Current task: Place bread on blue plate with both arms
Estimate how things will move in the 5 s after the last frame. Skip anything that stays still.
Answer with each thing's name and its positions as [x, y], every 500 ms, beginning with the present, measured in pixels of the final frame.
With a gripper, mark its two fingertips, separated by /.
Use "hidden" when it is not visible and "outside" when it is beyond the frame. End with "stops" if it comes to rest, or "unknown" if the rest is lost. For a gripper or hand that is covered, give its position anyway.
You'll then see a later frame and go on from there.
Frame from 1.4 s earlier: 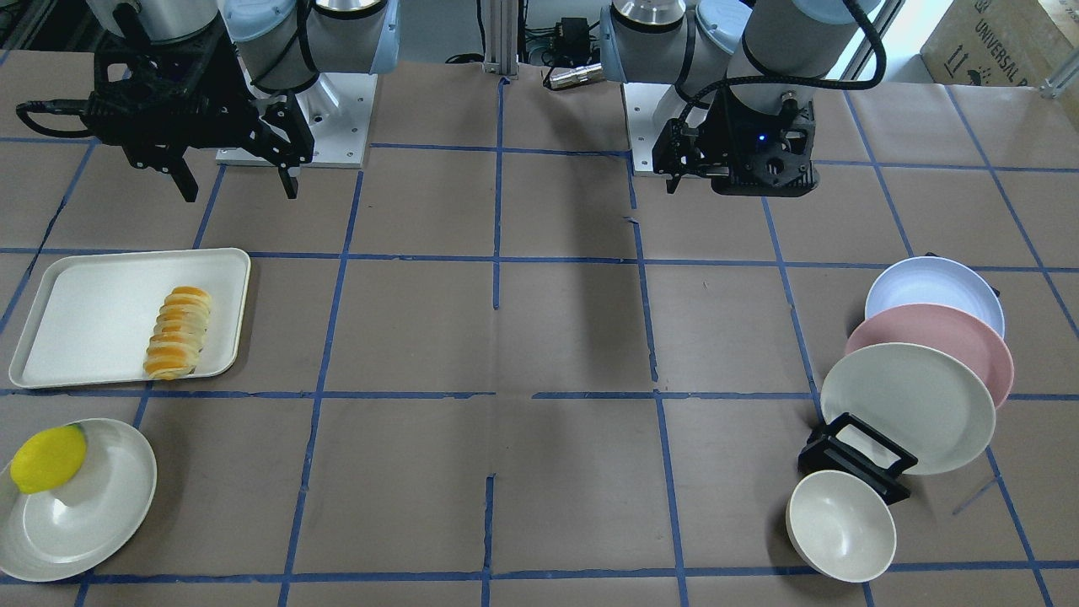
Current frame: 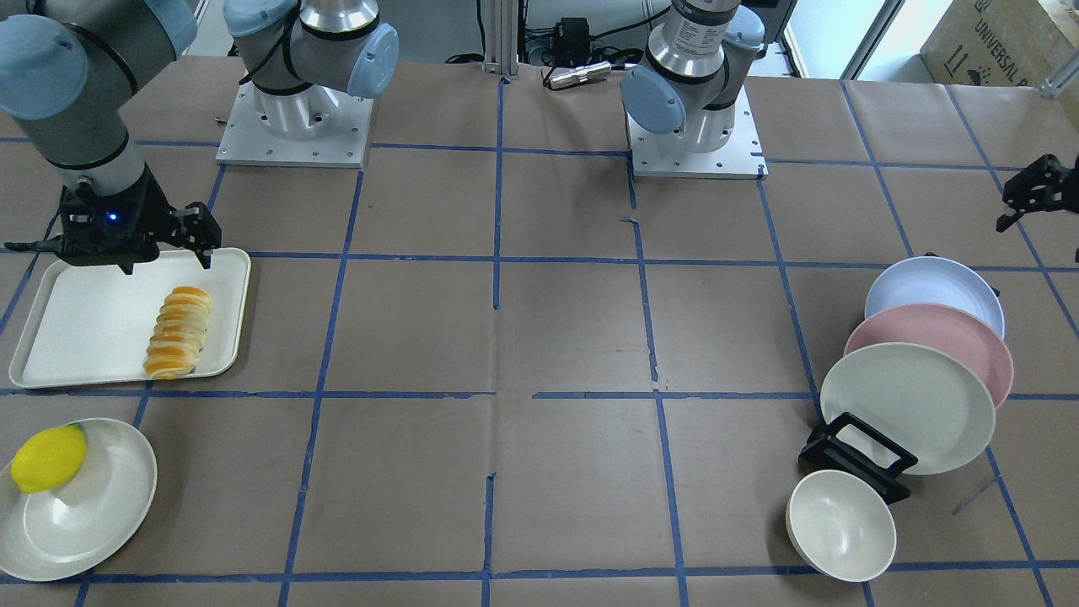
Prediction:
bread loaf: [177, 332] [177, 332] [177, 332] [177, 332] [177, 332] [175, 332] [170, 332] [165, 328] [162, 320] [158, 311] [216, 301]
blue plate: [934, 305] [934, 305] [934, 305] [934, 305] [934, 305] [933, 276] [930, 208] [865, 199] [715, 270] [566, 341] [502, 374]
robot's left gripper: [1075, 257]/[1003, 229] outside/[1029, 285] [1034, 354]/[985, 323] [1011, 366]/[970, 338] [988, 358]/[978, 352] [1009, 334]/[1006, 333] [1032, 240]/[1029, 239] [941, 203]/[938, 202] [762, 281]/[760, 281] [608, 357]/[605, 357] [577, 369]/[564, 371]
robot's right gripper: [204, 266]/[132, 270] [199, 295]/[133, 298] [198, 316]/[133, 318] [205, 329]/[144, 332] [206, 335]/[160, 338] [199, 339]/[166, 341] [182, 339]/[169, 340] [170, 334]/[157, 334] [156, 315]/[141, 315] [155, 311]/[139, 311] [209, 301]/[191, 300]

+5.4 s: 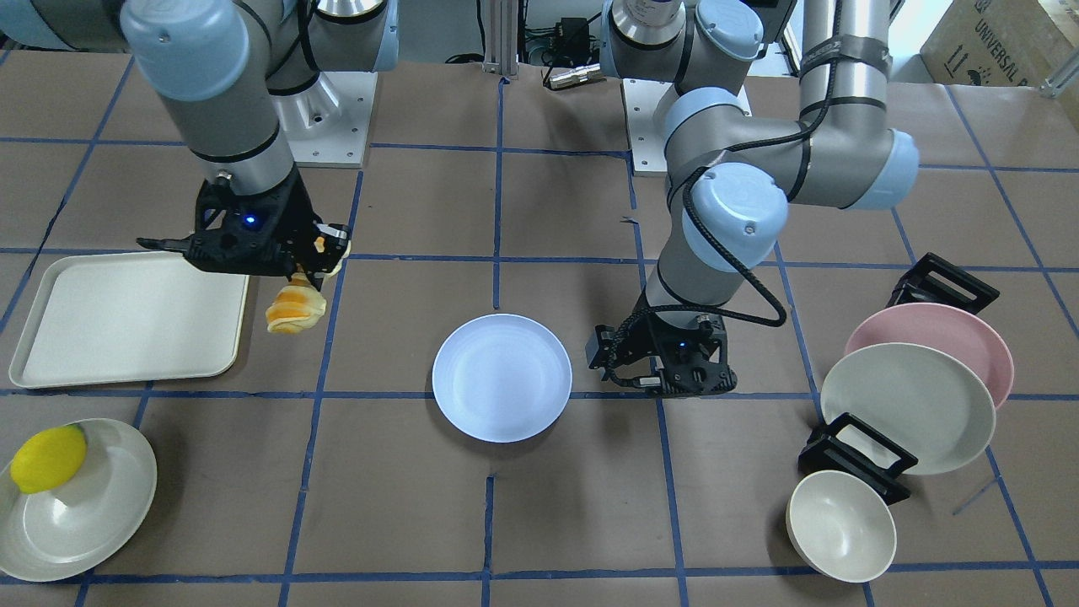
bread loaf: [305, 293] [404, 299] [431, 349] [450, 381] [474, 381] [493, 381] [485, 380] [478, 380] stops
robot's left gripper: [663, 371]/[605, 374] [783, 303]/[709, 308] [881, 215]/[812, 228] [847, 213]/[774, 222] [794, 222]/[722, 229] [786, 223]/[714, 228] [793, 224]/[717, 221] stops
robot's right gripper: [317, 287]/[300, 286] [415, 286]/[400, 287] [450, 331]/[435, 332] [466, 370]/[450, 369] [494, 367]/[480, 367] [506, 367]/[491, 367] [521, 363]/[475, 361] [528, 362]/[466, 362] [519, 368]/[454, 368] [458, 367]/[385, 363] [397, 373]/[317, 367]

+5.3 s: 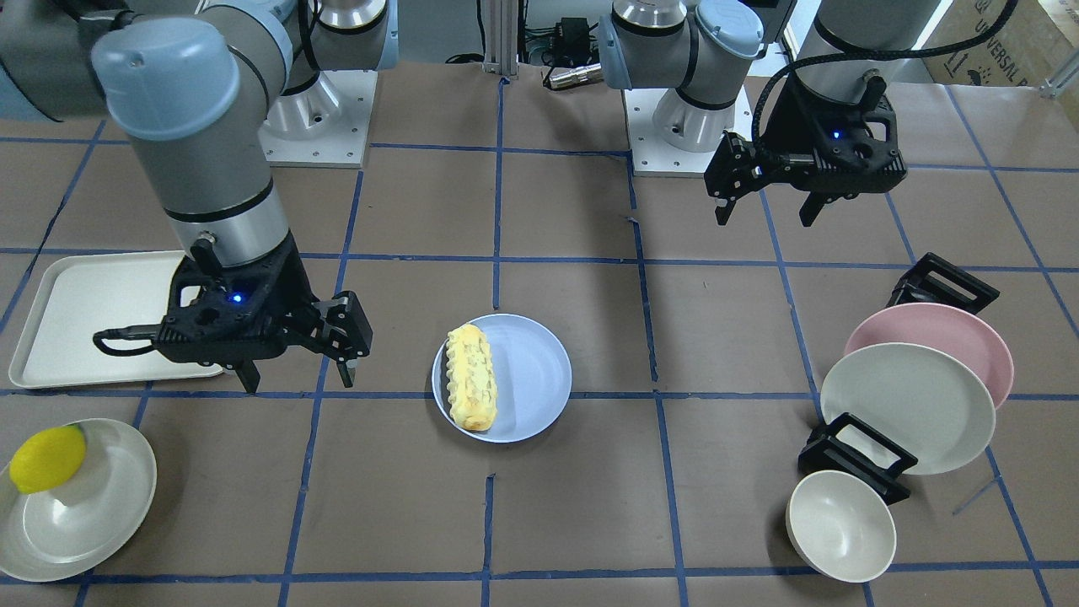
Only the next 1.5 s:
robot's right gripper: [353, 378]/[265, 382] [320, 278]/[232, 281] [306, 205]/[217, 203] [301, 198]/[210, 195]

